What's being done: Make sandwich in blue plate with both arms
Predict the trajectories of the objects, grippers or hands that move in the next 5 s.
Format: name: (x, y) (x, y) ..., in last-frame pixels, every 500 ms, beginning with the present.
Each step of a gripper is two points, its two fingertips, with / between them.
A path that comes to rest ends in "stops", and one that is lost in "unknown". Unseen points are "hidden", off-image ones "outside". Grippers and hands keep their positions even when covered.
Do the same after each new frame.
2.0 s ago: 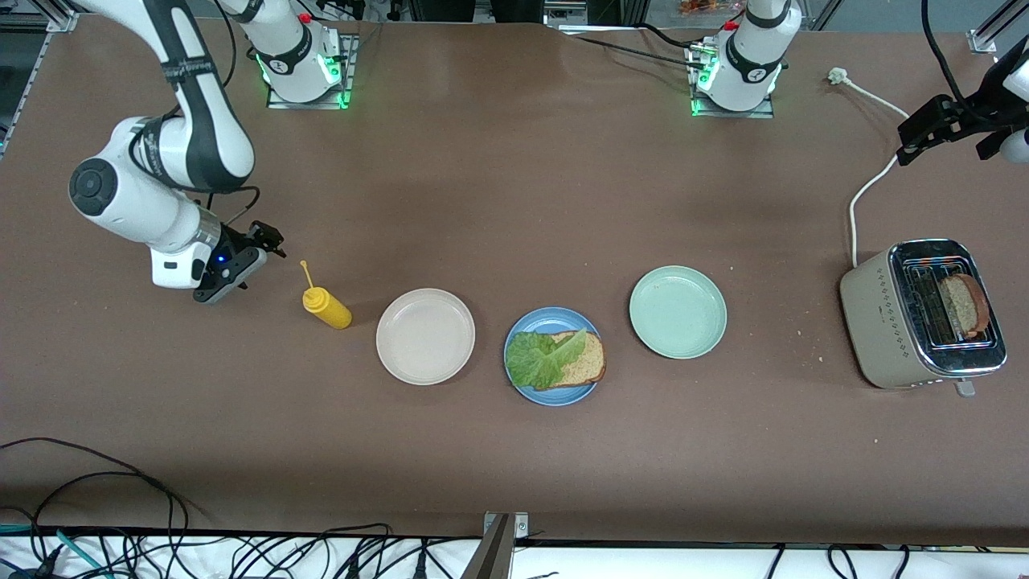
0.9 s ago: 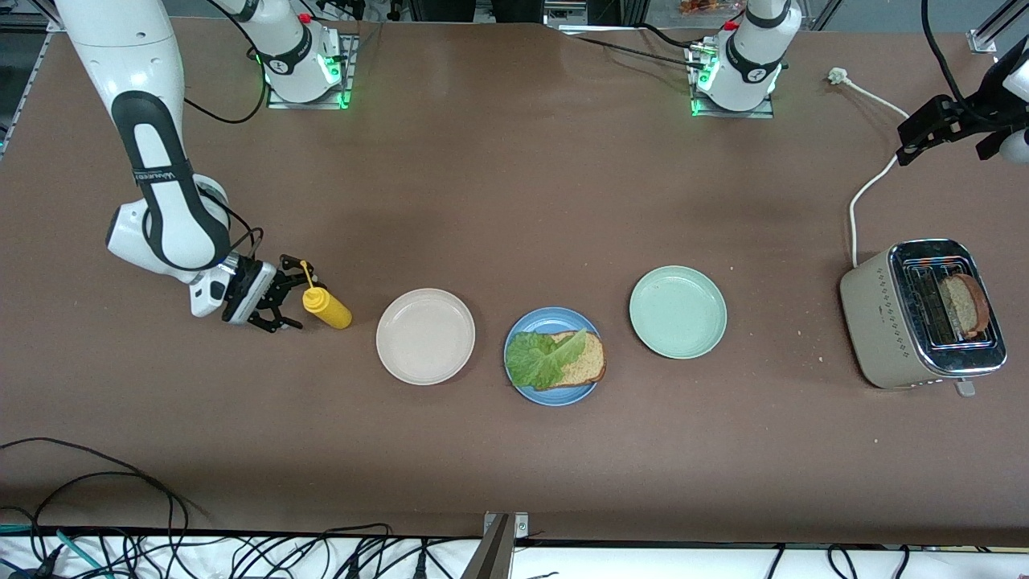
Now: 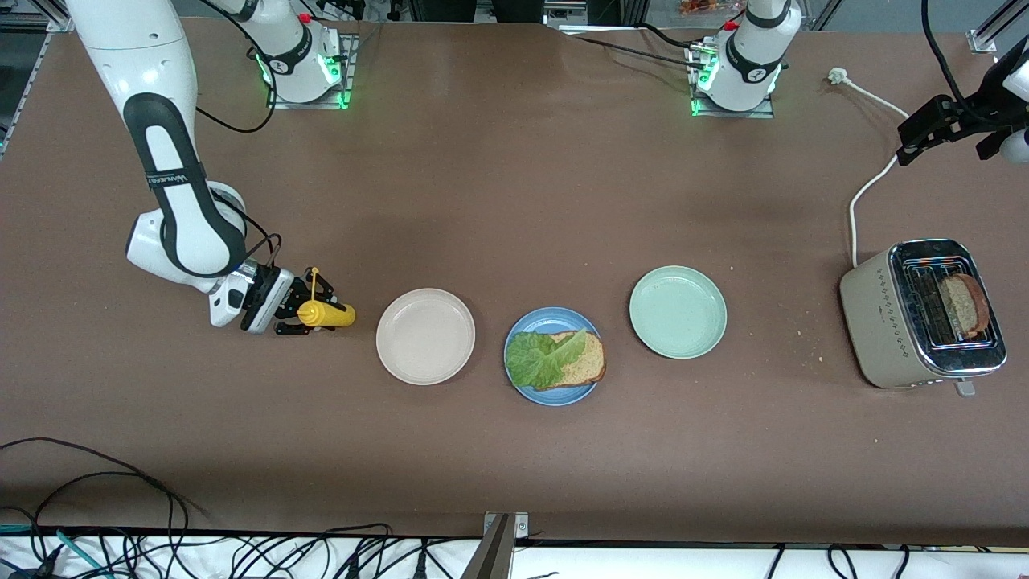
yellow mustard bottle: (326, 314) (327, 317) (349, 322) (369, 327) (390, 332) (415, 336) (424, 331) (421, 325) (415, 321) (395, 328) (374, 334)
robot's right gripper: (332, 328)/(343, 308) (334, 327)/(338, 318) (339, 341)/(343, 331) (359, 338)/(362, 326) (383, 346)/(382, 335) (414, 349)/(408, 339) (427, 344)/(421, 335) (425, 333)/(419, 324) (399, 328)/(399, 323) (378, 318)/(380, 315) (363, 319)/(365, 314)

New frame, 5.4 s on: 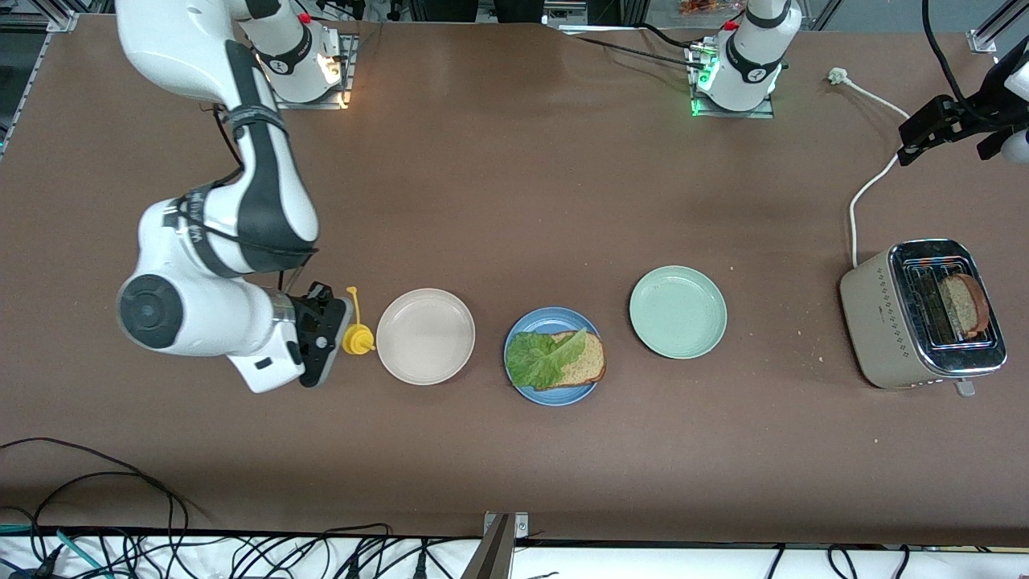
yellow mustard bottle: (357, 339) (328, 314) (319, 300) (329, 301) stops
robot's left gripper: (903, 158)/(977, 153) (903, 158)/(977, 153) (903, 158)/(978, 153) (903, 158)/(978, 153) (900, 159)/(975, 154) (904, 200)/(972, 192) (950, 239)/(1013, 229) (958, 285)/(1017, 275) (959, 297)/(1016, 288) (958, 297)/(1006, 289) (976, 293)/(988, 291)
robot's right gripper: (334, 329)/(336, 325) (322, 307)/(322, 303) (320, 308)/(320, 304) (337, 307)/(337, 303) (347, 315)/(347, 310) (342, 331)/(345, 298) (299, 335)/(306, 292) (244, 319)/(258, 275) (205, 294)/(241, 260) (178, 267)/(229, 248) (116, 193)/(176, 188)

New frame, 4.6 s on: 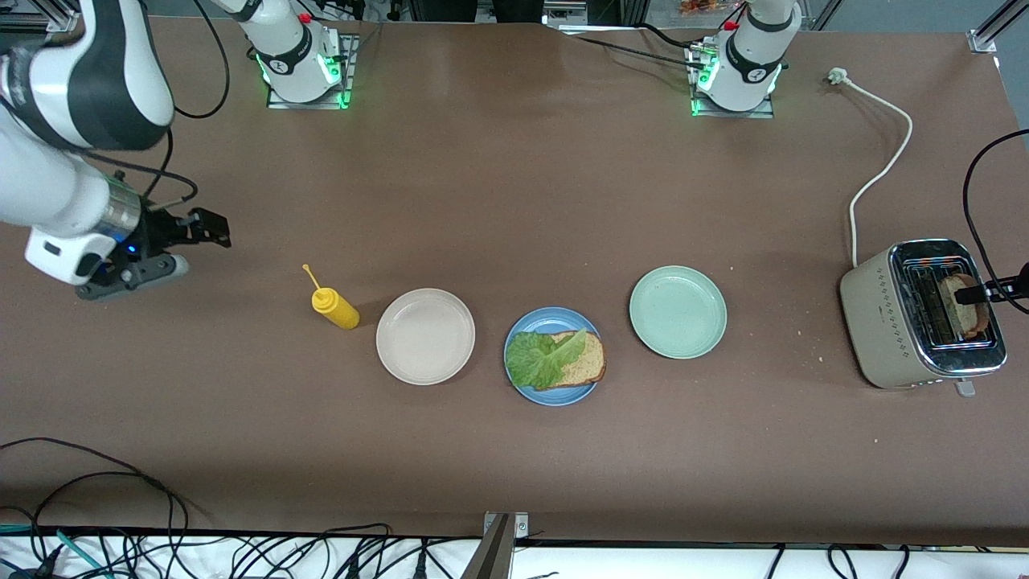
bread slice with brown crust: (957, 307) (975, 300) (993, 293) (1011, 287) (972, 291) (868, 306) (760, 305) (659, 303) (586, 325) (545, 337) (547, 346)
robot's left gripper: (960, 297)/(1003, 290) (981, 292)/(989, 290) (1003, 294)/(1010, 293) outside (1002, 262)/(1008, 262) (891, 281)/(896, 281) (786, 283)/(789, 283) (676, 283)/(679, 283) (599, 308)/(603, 308) (557, 318)/(561, 317) (544, 327)/(548, 327)
robot's right gripper: (171, 259)/(224, 242) (104, 189)/(166, 185) (74, 177)/(139, 175) (50, 176)/(115, 178) (46, 176)/(111, 179) (43, 176)/(110, 179) (37, 175)/(104, 177) (38, 171)/(105, 174) (38, 169)/(105, 172) stops

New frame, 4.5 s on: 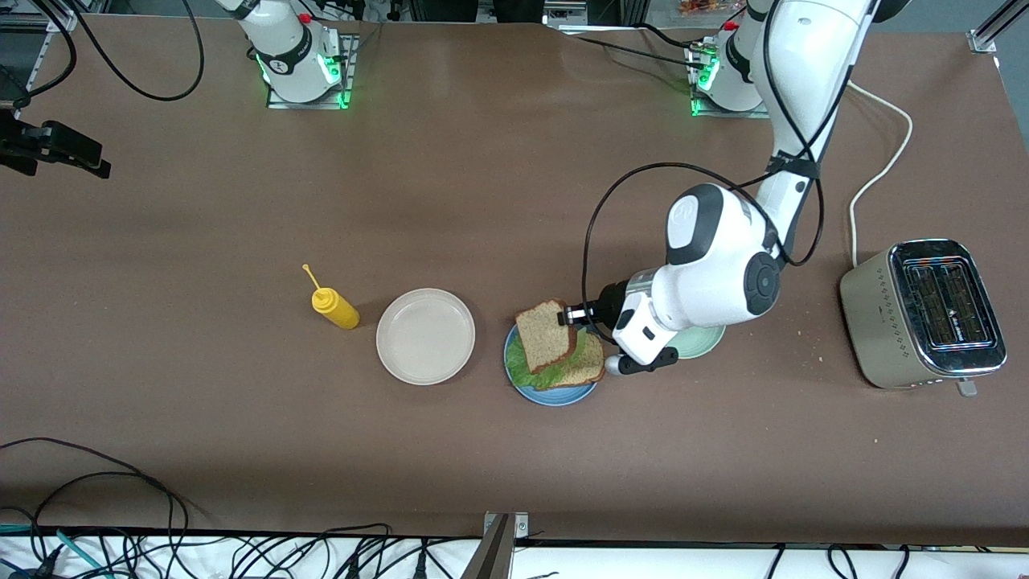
bread slice with brown crust: (545, 336) (546, 345) (548, 355) stops
robot's left gripper: (559, 317)/(562, 316) (545, 327)/(548, 326) (564, 345)/(577, 344) (567, 348)/(593, 347) (624, 347)/(664, 344) (690, 317)/(738, 320) (825, 279)/(875, 276) (870, 226)/(934, 222) (878, 191)/(945, 186) stops
robot's right gripper: (37, 169)/(105, 172) (33, 164)/(101, 167) (33, 165)/(102, 168) (28, 165)/(96, 169) (32, 169)/(99, 173) (32, 170)/(99, 174) (31, 170)/(99, 174) (34, 171)/(101, 174) (34, 179)/(100, 183) (18, 181)/(83, 187) (19, 182)/(84, 187)

